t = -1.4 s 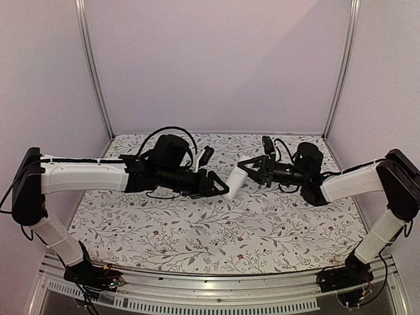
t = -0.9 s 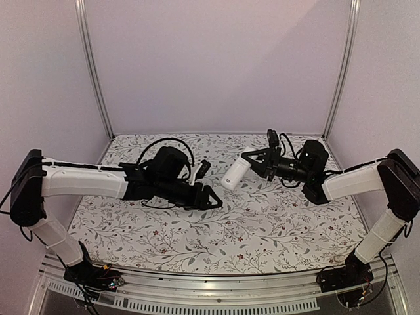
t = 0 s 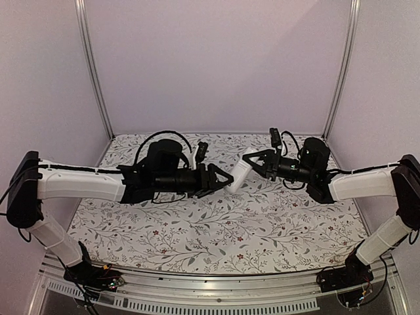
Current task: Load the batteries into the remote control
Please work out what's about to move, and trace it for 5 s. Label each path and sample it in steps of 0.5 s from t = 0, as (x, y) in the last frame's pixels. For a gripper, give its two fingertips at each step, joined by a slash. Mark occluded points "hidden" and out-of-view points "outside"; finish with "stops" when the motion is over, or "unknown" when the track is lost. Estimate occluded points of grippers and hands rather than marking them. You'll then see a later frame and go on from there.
white remote control: (241, 170) (242, 169) (242, 168) (242, 167) (239, 173) (238, 175) (237, 172) (223, 162) (230, 150) (230, 152) (229, 157)
robot's left gripper: (223, 185)/(233, 180) (225, 187)/(231, 184) (226, 185)/(231, 183) (215, 183)/(228, 180) (214, 160)/(233, 166) (227, 177)/(244, 188) (229, 178)/(240, 185) (218, 168)/(226, 171) (231, 157)/(234, 159) (233, 158)/(235, 159) (220, 156)/(225, 158)
robot's right gripper: (244, 158)/(245, 160) (244, 158)/(244, 160) (246, 155)/(246, 158) (246, 154)/(246, 157) (241, 162)/(242, 164) (239, 165)/(241, 167) (239, 163)/(240, 167) (243, 148)/(245, 156) (241, 135)/(236, 138) (234, 134)/(230, 136) (231, 139)/(229, 142)

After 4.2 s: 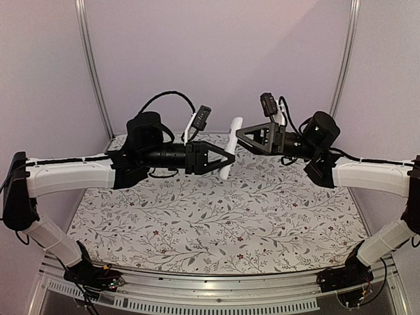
white remote control: (230, 148) (230, 154) (229, 160) (225, 204) (226, 210) (226, 214) (226, 215) (226, 215) (224, 216) (218, 219) (213, 220)
robot's left gripper: (232, 156)/(234, 158) (232, 158)/(234, 160) (192, 140)/(204, 141) (164, 152)/(183, 150) (163, 158)/(183, 156) (165, 163)/(184, 160) stops
robot's right gripper: (237, 133)/(232, 137) (233, 135)/(230, 137) (227, 145)/(230, 149) (214, 192)/(224, 191) (214, 205)/(224, 200) (214, 210)/(225, 203) (224, 206)/(237, 200) (243, 204)/(257, 196) (242, 218)/(254, 207) (231, 228)/(243, 217) (221, 232)/(235, 222)

